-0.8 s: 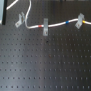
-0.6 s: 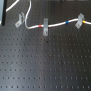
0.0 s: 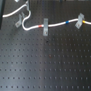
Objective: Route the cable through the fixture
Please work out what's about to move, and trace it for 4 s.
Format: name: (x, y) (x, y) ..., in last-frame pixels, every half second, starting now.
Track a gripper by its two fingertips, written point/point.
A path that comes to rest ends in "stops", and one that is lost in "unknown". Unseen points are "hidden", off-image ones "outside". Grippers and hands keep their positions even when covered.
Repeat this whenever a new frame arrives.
white cable with colored bands: (36, 27) (35, 27) (36, 27) (36, 27) (36, 27) (36, 28) (36, 29) (36, 28) (36, 28)
robot gripper: (28, 11)/(30, 10) (26, 12)/(28, 11) (23, 7)/(25, 7) (21, 5)/(23, 5) (22, 6)/(24, 6) (25, 7)/(27, 7) (25, 7)/(27, 7) (23, 6)/(25, 6) (21, 6)/(23, 6)

